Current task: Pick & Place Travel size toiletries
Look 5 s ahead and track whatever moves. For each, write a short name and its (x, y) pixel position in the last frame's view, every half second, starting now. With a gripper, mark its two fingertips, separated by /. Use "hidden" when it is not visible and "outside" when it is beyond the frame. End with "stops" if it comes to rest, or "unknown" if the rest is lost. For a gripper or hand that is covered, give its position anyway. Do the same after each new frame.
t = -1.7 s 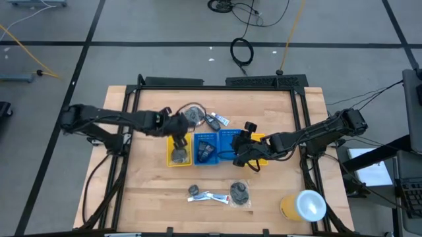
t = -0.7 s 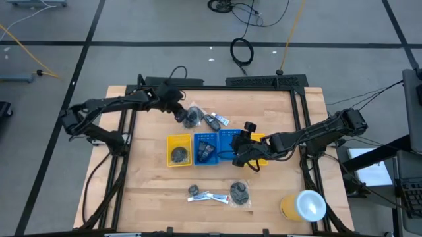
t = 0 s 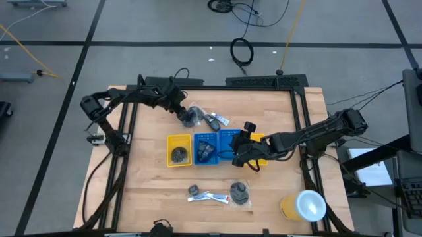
bagged dark round pad: (191, 119) (190, 118) (190, 117) (188, 118) (180, 128) (177, 144) (178, 149) stops
robot's left gripper: (183, 111)/(187, 114) (185, 115)/(186, 117) (186, 114)/(186, 114) (183, 111)/(183, 111) (174, 122)/(174, 122) (172, 138)/(172, 138) (174, 145)/(174, 145) (175, 145)/(175, 146) (175, 133)/(176, 138) (175, 117)/(179, 122) (181, 110)/(185, 114)

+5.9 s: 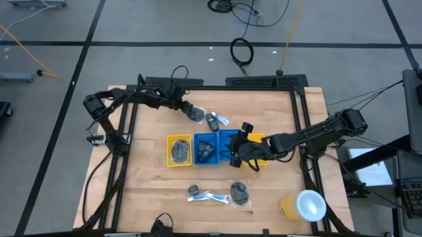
robot's left gripper: (185, 105)/(190, 107) (187, 107)/(191, 109) (188, 109)/(192, 111) (194, 111)/(194, 111) (192, 106)/(193, 106) (185, 108)/(190, 109) (186, 108)/(190, 110) (187, 110)/(191, 112) (189, 111)/(194, 112) (189, 111)/(193, 113) (191, 114)/(191, 114)

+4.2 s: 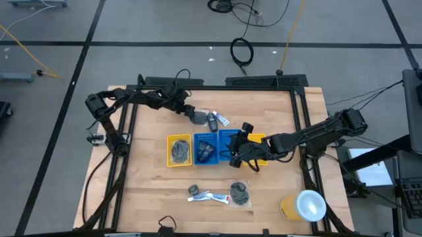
bagged dark round pad: (198, 118) (198, 118) (198, 118) (193, 119) (175, 123) stops
robot's left gripper: (189, 111)/(194, 113) (189, 113)/(191, 114) (191, 114)/(191, 114) (187, 111)/(187, 111) (176, 117)/(176, 117) (161, 128)/(161, 128) (158, 133)/(159, 136) (158, 129)/(162, 137) (160, 128)/(164, 135) (160, 130)/(164, 137) (162, 132)/(164, 135)

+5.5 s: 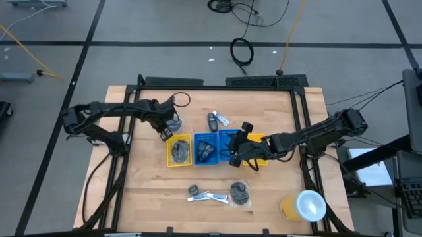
bagged dark round pad: (173, 124) (171, 117) (173, 127) (175, 138) (177, 146) (179, 150) stops
robot's left gripper: (162, 128)/(162, 128) (163, 118)/(163, 118) (165, 130)/(165, 130) (166, 146)/(166, 146) (170, 154)/(170, 154) (171, 154)/(171, 155) (172, 153)/(174, 158) (182, 155)/(183, 160) stops
robot's right gripper: (224, 142)/(227, 135) (224, 142)/(227, 135) (224, 142)/(227, 135) (224, 142)/(227, 135) (225, 142)/(227, 135) (225, 142)/(227, 135) (224, 159)/(225, 152) (238, 189)/(237, 182) (243, 183)/(244, 176) (243, 184)/(243, 177) (243, 186)/(243, 180)

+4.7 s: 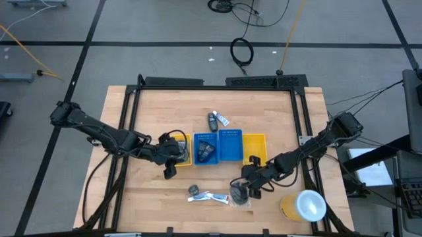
bagged dark round pad: (239, 194) (239, 194) (239, 194) (239, 194) (238, 195) (238, 194) (238, 194) (238, 194) (240, 195) (246, 199) (242, 194)
robot's right gripper: (242, 184)/(243, 177) (242, 185)/(242, 179) (241, 184)/(241, 179) (244, 183)/(244, 179) (244, 181)/(244, 181) (240, 188)/(240, 188) (244, 208)/(243, 202) (243, 215)/(242, 210) (242, 213)/(242, 207) (248, 207)/(248, 202) (251, 200)/(251, 198)

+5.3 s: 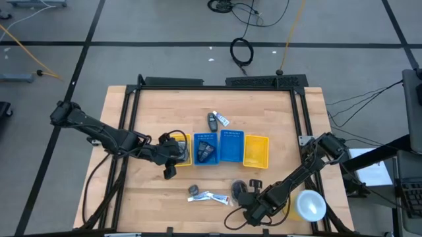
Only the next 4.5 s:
bagged dark round pad: (239, 191) (235, 184) (227, 178) (210, 156) (205, 151) (204, 147) (200, 143) (199, 142) (189, 145) (180, 151)
robot's left gripper: (183, 155)/(184, 160) (183, 155)/(184, 160) (186, 155)/(187, 161) (196, 155)/(195, 162) (196, 149)/(196, 155) (196, 149)/(196, 155) (195, 139)/(196, 145) (195, 139)/(195, 139) (187, 137)/(187, 137) (175, 145)/(175, 145)
robot's right gripper: (251, 197)/(251, 197) (243, 192)/(243, 192) (236, 179)/(236, 179) (220, 159)/(220, 159) (214, 149)/(214, 149) (211, 143)/(211, 143) (208, 144)/(208, 144) (209, 145)/(209, 145) (212, 147)/(213, 143) (213, 148)/(213, 143)

